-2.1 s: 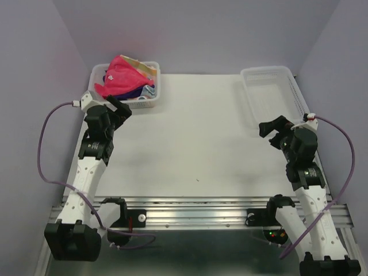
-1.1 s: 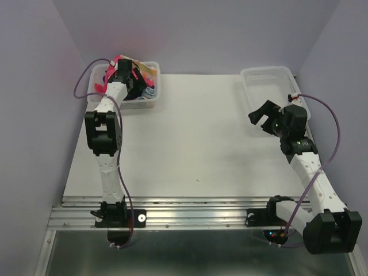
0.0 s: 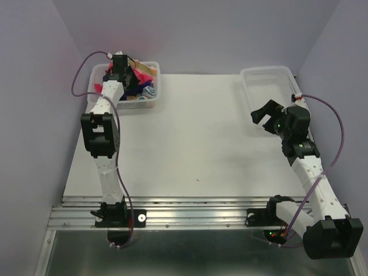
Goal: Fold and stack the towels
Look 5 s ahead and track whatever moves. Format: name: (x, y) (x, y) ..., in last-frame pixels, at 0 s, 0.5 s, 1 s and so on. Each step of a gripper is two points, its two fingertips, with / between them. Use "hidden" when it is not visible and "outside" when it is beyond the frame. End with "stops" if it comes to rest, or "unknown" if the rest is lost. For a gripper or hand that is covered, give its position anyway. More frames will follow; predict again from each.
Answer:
purple towel: (127, 87) (122, 75) (132, 60) (156, 79) (172, 143) (174, 155) (174, 155) (174, 155) (177, 153) (183, 147) (185, 148)
pink towel: (121, 76) (113, 82) (109, 94) (110, 97) stops
robot's left gripper: (137, 83)/(137, 83) (125, 44)/(125, 44) (118, 17)/(118, 17) (169, 26)/(169, 26) (159, 92)/(170, 88) (142, 123)/(158, 116) (152, 164)/(166, 156) (159, 165)/(173, 157) (171, 150)/(185, 145) (172, 148)/(187, 144) (156, 179)/(172, 173)
robot's right gripper: (252, 112)/(267, 120) (252, 112)/(267, 120) (253, 112)/(269, 119) (255, 111)/(270, 118) (257, 119)/(273, 127) (229, 141)/(245, 145) (194, 165)/(212, 161) (194, 167)/(213, 163) (205, 162)/(222, 160) (215, 157)/(224, 157) (216, 158)/(216, 158)

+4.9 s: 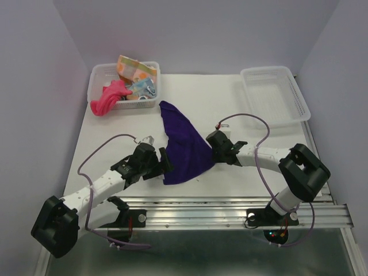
purple towel: (185, 148) (185, 148) (187, 147) (189, 147) (190, 129) (196, 116) (210, 122) (213, 126) (203, 122) (194, 114) (194, 108)
robot's left gripper: (158, 173)/(174, 168) (162, 179)/(171, 176) (173, 181)/(177, 180) (181, 173)/(181, 173) (170, 113)/(170, 113) (164, 74)/(164, 74) (179, 88)/(179, 88) (188, 92)/(188, 92) (163, 65)/(163, 65) (166, 66)/(166, 66) (173, 64)/(173, 64)
robot's right gripper: (215, 157)/(216, 157) (216, 159)/(216, 159) (219, 159)/(219, 159) (222, 151)/(222, 151) (232, 109)/(232, 109) (259, 70)/(259, 70) (271, 84)/(271, 84) (270, 89)/(270, 89) (242, 72)/(242, 72) (234, 63)/(234, 63) (234, 63)/(234, 63)

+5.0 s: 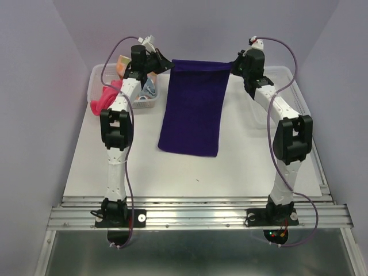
purple towel: (194, 108) (193, 115) (191, 122) (191, 125) (190, 127) (190, 128) stops
robot's left gripper: (173, 64)/(173, 64) (171, 80)/(171, 80) (167, 90)/(167, 90) (165, 107)/(165, 107) (161, 121)/(161, 121) (159, 131)/(159, 131) (158, 136)/(158, 136) (152, 143)/(161, 139) (157, 134)/(173, 129) (166, 91)/(183, 91) (164, 101)/(178, 103)
robot's right gripper: (234, 63)/(234, 63) (229, 77)/(229, 77) (229, 94)/(229, 94) (224, 112)/(224, 112) (221, 125)/(221, 125) (218, 138)/(218, 138) (218, 145)/(218, 145) (212, 148)/(222, 151) (205, 143)/(221, 146) (209, 119)/(225, 122) (214, 115)/(230, 118)

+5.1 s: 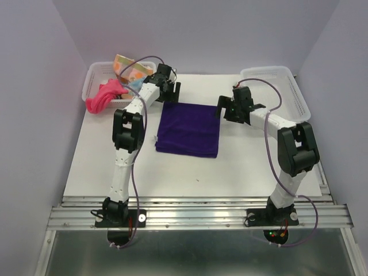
purple towel: (189, 129) (189, 129) (189, 129) (189, 129) (189, 129) (189, 129) (189, 129) (188, 132) (188, 137) (187, 139) (187, 140)
robot's left gripper: (163, 102)/(176, 103) (163, 104)/(170, 105) (163, 104)/(170, 104) (165, 103)/(168, 103) (168, 103)/(168, 103) (168, 102)/(168, 102) (169, 103)/(169, 103) (165, 109)/(165, 109) (163, 122)/(163, 122) (161, 123)/(161, 123) (160, 125)/(160, 125)
robot's right gripper: (214, 116)/(230, 119) (213, 116)/(229, 119) (212, 115)/(227, 118) (210, 109)/(224, 112) (213, 107)/(221, 108) (220, 106)/(223, 107) (218, 109)/(218, 109) (219, 114)/(219, 114) (220, 124)/(220, 124) (217, 135)/(217, 135) (217, 138)/(217, 138)

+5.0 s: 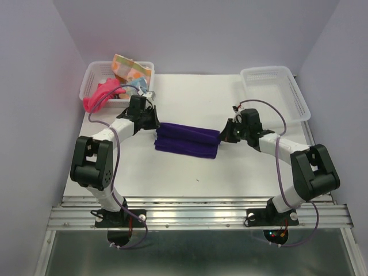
purple towel: (187, 140) (187, 141) (187, 141) (187, 141) (187, 141) (199, 143) (237, 143) (247, 144) (275, 150) (284, 126) (285, 107)
robot's left gripper: (160, 125)/(160, 125) (157, 133)/(158, 133) (144, 133)/(160, 129) (140, 131)/(157, 126) (139, 130)/(156, 125) (138, 129)/(155, 124) (134, 128)/(151, 123) (128, 128)/(146, 123) (123, 126)/(141, 120) stops
robot's right gripper: (217, 138)/(217, 138) (214, 144)/(214, 144) (209, 147)/(222, 149) (206, 142)/(221, 145) (212, 143)/(217, 144) (221, 141)/(221, 141) (251, 128)/(251, 128) (259, 125)/(259, 125) (290, 124)/(290, 124) (293, 98)/(293, 98) (294, 81)/(294, 81)

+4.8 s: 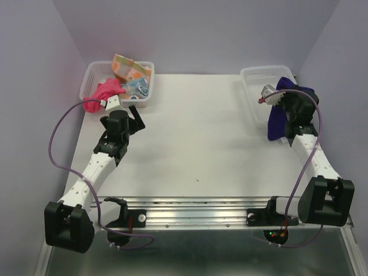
purple towel: (286, 108) (283, 104) (279, 107) (275, 106) (269, 99) (269, 96) stops
robot's left gripper: (120, 125)/(139, 118) (120, 125)/(138, 118) (120, 126)/(138, 119) (122, 130)/(140, 123) (122, 131)/(140, 125) (123, 131)/(141, 126) (123, 131)/(141, 125) (123, 130)/(141, 124) (122, 125)/(140, 119) (124, 127)/(142, 120) (126, 128)/(144, 122)
robot's right gripper: (294, 85)/(294, 85) (289, 81)/(289, 81) (279, 82)/(279, 82) (273, 87)/(273, 87) (270, 86)/(270, 86) (272, 81)/(272, 81) (273, 76)/(275, 74) (267, 80)/(281, 70) (278, 53)/(302, 48) (270, 89)/(290, 87) (266, 104)/(284, 105)

